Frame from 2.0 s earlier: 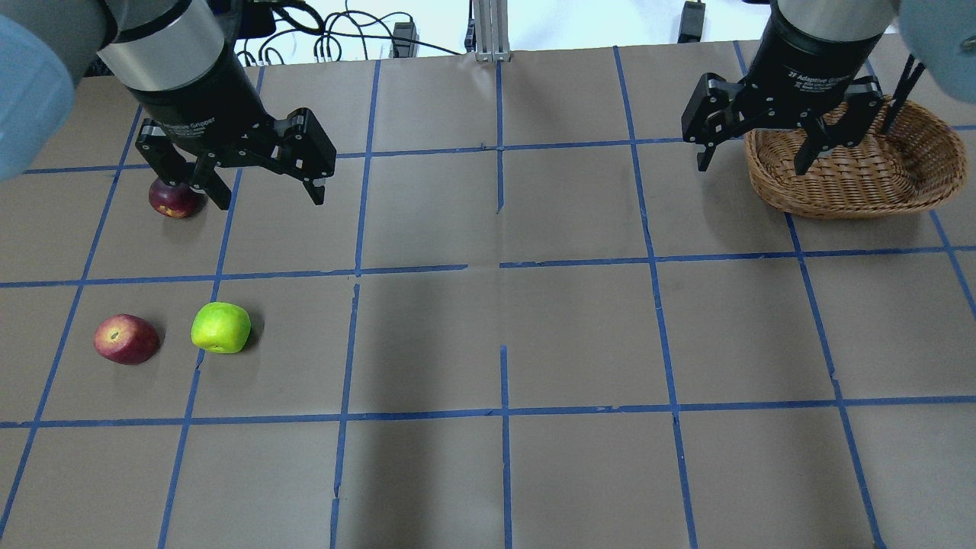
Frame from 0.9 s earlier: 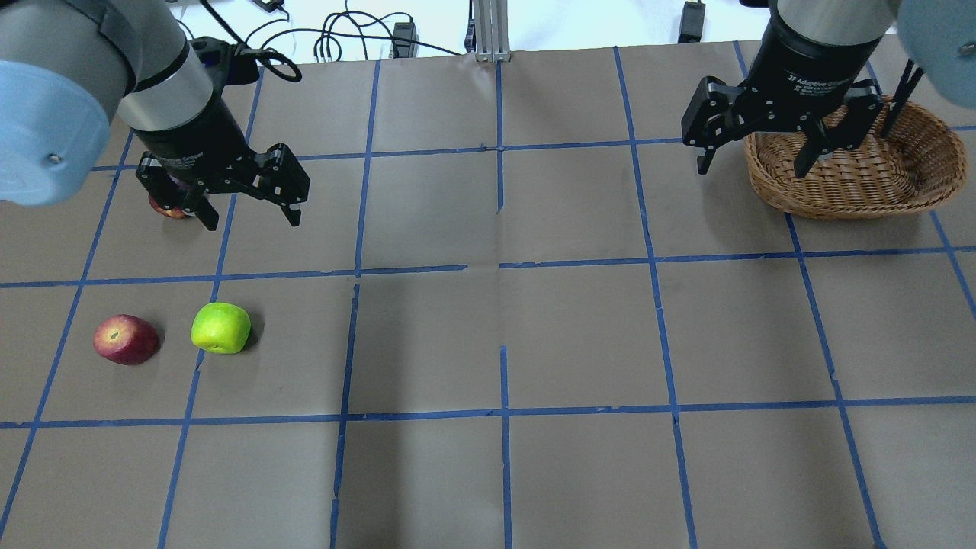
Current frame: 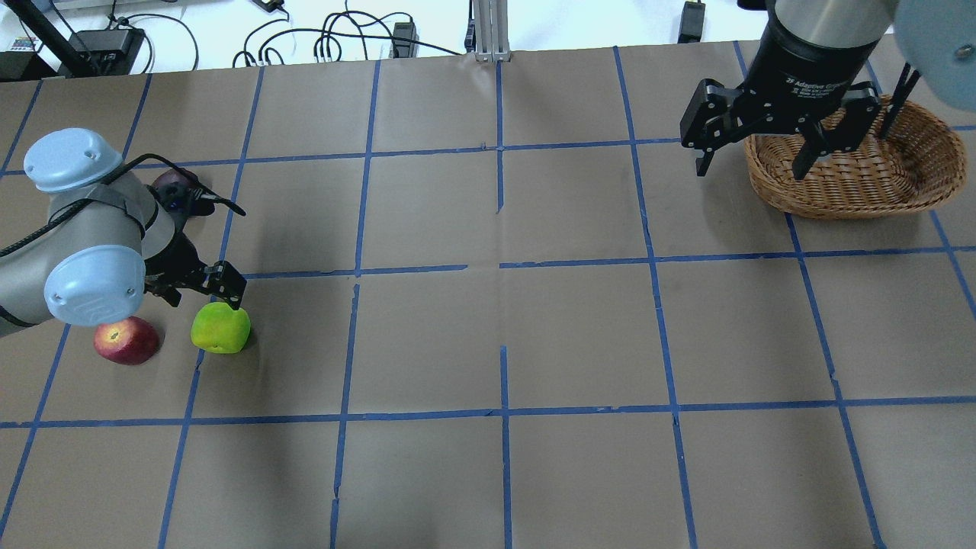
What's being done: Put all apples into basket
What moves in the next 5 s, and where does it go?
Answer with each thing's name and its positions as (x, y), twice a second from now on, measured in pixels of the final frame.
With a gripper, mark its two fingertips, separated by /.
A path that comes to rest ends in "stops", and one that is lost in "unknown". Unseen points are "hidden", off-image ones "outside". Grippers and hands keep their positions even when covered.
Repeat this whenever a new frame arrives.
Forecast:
green apple: (221, 328) (221, 327) (278, 309) (380, 278) (494, 276) (504, 281) (511, 281) stops
robot's left gripper: (182, 303)/(238, 305) (202, 343)/(253, 343) (221, 324)/(267, 321) (349, 294)/(395, 283) (478, 293)/(521, 281) (474, 287)/(526, 277) (367, 243)/(424, 226) (180, 255)/(240, 253) (114, 281)/(168, 286) (96, 313)/(148, 319) (102, 338)/(152, 344)
robot's right gripper: (702, 170)/(791, 174) (703, 170)/(791, 173) (703, 170)/(791, 172) (705, 172)/(793, 173) (710, 172)/(794, 173) (704, 171)/(782, 174) (666, 174)/(738, 180) (591, 204)/(657, 218) (517, 257)/(577, 268) (491, 268)/(547, 278) (489, 276)/(542, 285)

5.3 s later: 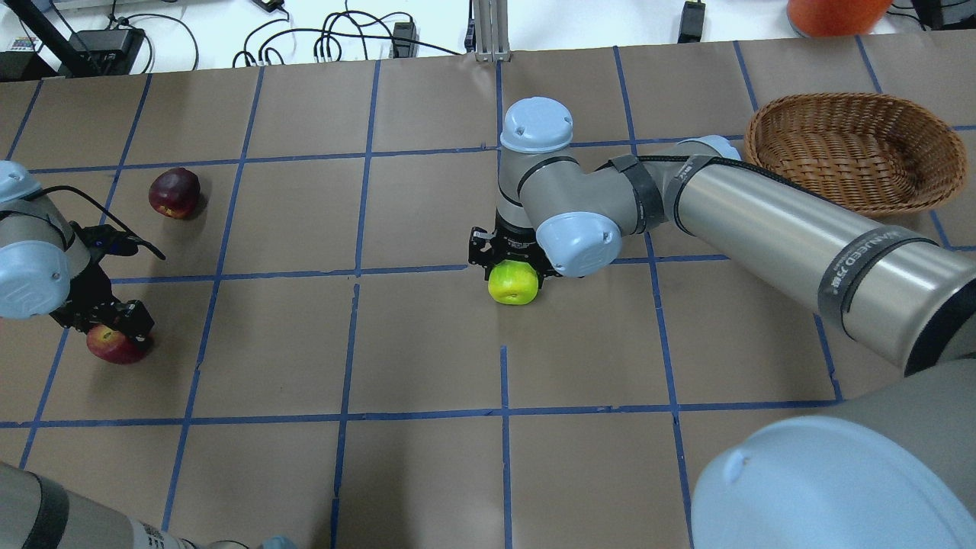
green apple: (514, 281) (613, 189) (757, 133) (869, 138) (906, 139) stops
red apple: (119, 339) (176, 283) (289, 250) (426, 255) (493, 262) stops
robot's left gripper: (101, 340)/(147, 345) (137, 299)/(177, 301) (273, 256)/(316, 245) (426, 265)/(468, 249) (476, 275)/(518, 256) (435, 229)/(486, 208) (282, 184)/(333, 166) (186, 163)/(235, 153) (164, 147)/(209, 158) (159, 193)/(199, 205) (162, 197)/(194, 207)
robot's right gripper: (490, 275)/(540, 283) (548, 197)/(597, 206) (731, 124)/(786, 125) (857, 136)/(912, 130) (879, 148)/(939, 141) (860, 129)/(923, 119) (727, 126)/(787, 122) (568, 167)/(627, 176) (491, 229)/(547, 241) (476, 251)/(529, 263) (468, 254)/(518, 268)

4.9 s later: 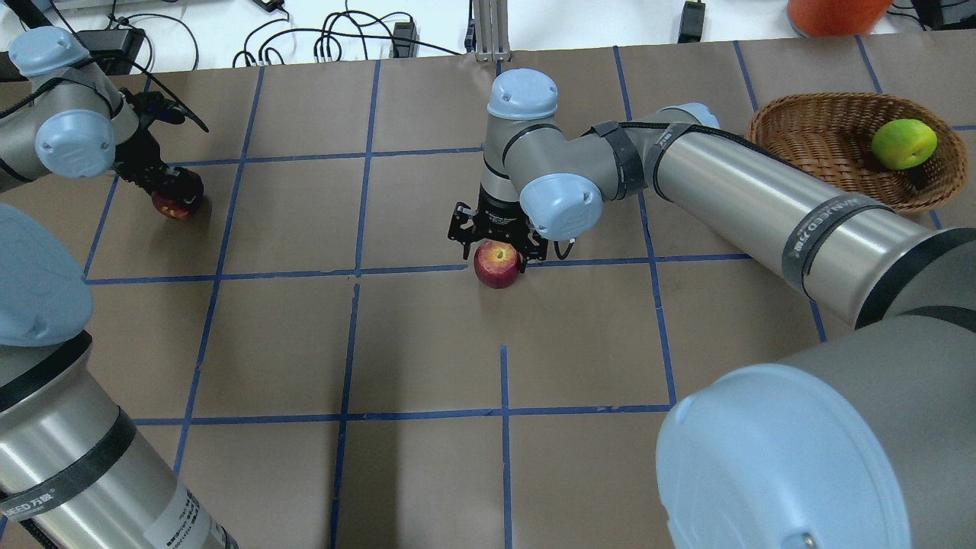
red apple: (499, 262) (491, 247) (613, 171) (771, 132) (822, 140) (851, 155) stops
dark purple-red apple: (177, 194) (193, 191) (279, 218) (407, 238) (463, 256) (503, 274) (490, 281) (501, 278) stops
robot's left gripper: (158, 196)/(195, 207) (178, 198)/(213, 204) (257, 228)/(299, 226) (387, 246)/(432, 237) (465, 288)/(509, 275) (466, 279)/(519, 262) (429, 247)/(489, 225) (322, 245)/(399, 229) (216, 224)/(298, 215) (214, 214)/(297, 205) (216, 214)/(298, 206)
robot's right gripper: (470, 256)/(521, 269) (471, 241)/(513, 254) (580, 161)/(628, 174) (750, 127)/(804, 129) (828, 139)/(879, 136) (835, 152)/(885, 150) (834, 144)/(894, 143) (730, 138)/(791, 134) (568, 184)/(629, 179) (495, 248)/(551, 243) (478, 276)/(532, 274)

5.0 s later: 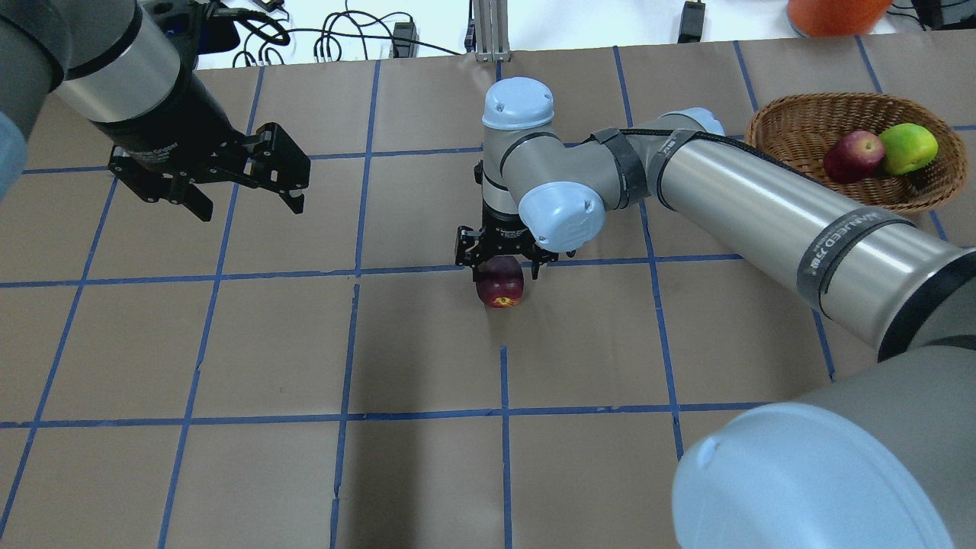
dark purple-red apple: (499, 281) (505, 265) (538, 228) (677, 162) (797, 126) (817, 145) (811, 151) stops
robot's right gripper: (478, 277)/(533, 275) (482, 282)/(526, 283) (508, 230)/(551, 235) (660, 138)/(709, 140) (775, 126)/(822, 121) (789, 145)/(832, 140) (788, 151)/(843, 144) (807, 138)/(871, 132) (745, 145)/(821, 144) (691, 185)/(774, 186) (690, 213)/(776, 216)

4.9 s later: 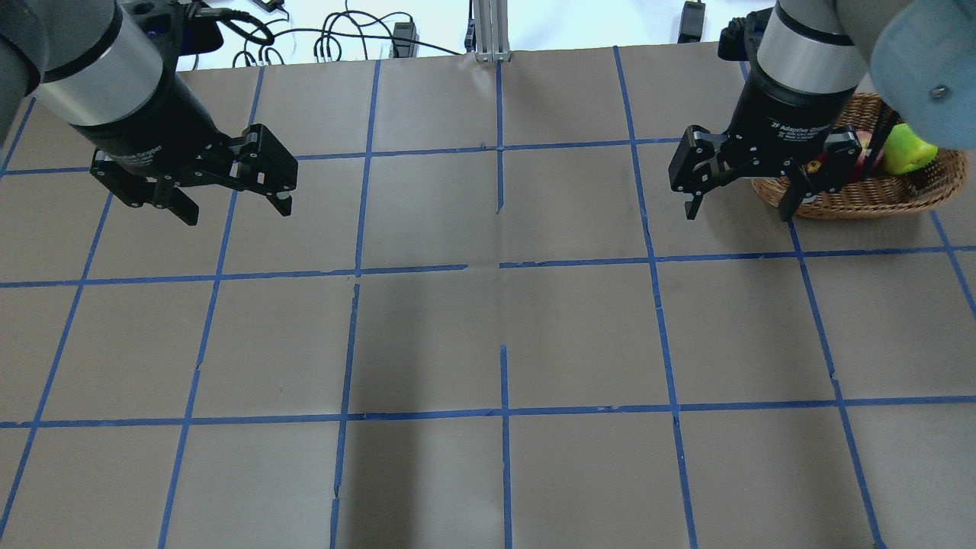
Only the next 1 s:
robot's right gripper: (692, 213)/(777, 215) (694, 201)/(779, 207) (710, 200)/(799, 204)

